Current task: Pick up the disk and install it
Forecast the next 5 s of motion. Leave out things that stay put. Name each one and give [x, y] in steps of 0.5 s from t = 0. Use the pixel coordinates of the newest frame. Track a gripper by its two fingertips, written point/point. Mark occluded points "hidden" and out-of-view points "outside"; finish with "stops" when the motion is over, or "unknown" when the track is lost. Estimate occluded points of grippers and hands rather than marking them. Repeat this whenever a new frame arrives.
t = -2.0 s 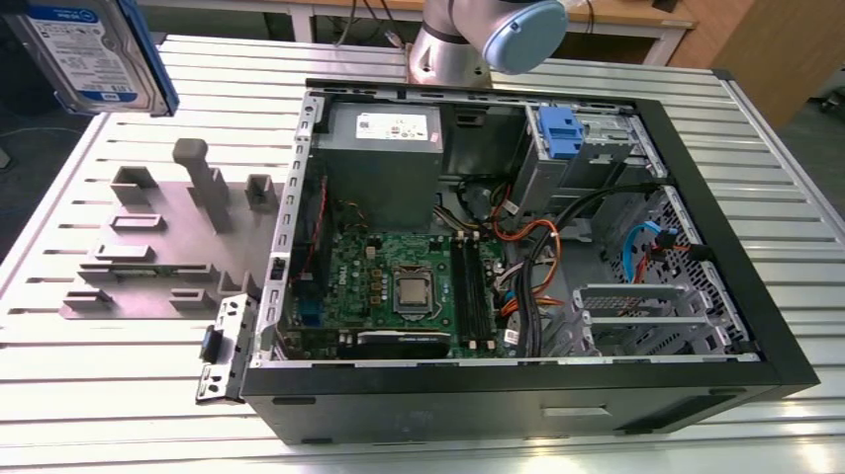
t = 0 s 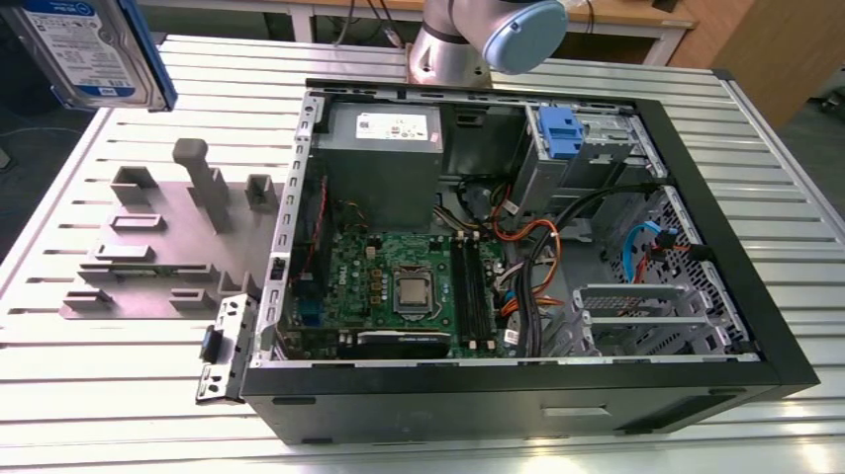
hard disk in blue caddy: [87, 45] [85, 41] [84, 38] [82, 34] [80, 31] [78, 27] [76, 23] [74, 19] [72, 14] [69, 9] [67, 3]
gripper: outside/[14, 7] outside/[10, 1] outside outside outside outside outside outside outside outside outside

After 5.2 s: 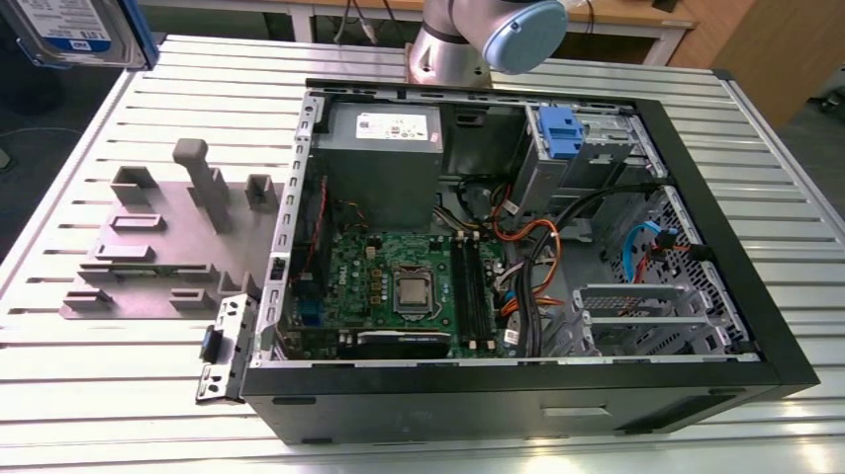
hard disk in blue caddy: [66, 1] [66, 1] [66, 0] [68, 0] [70, 0] [71, 0] [72, 0] [75, 0] [79, 0] [83, 0] [87, 0]

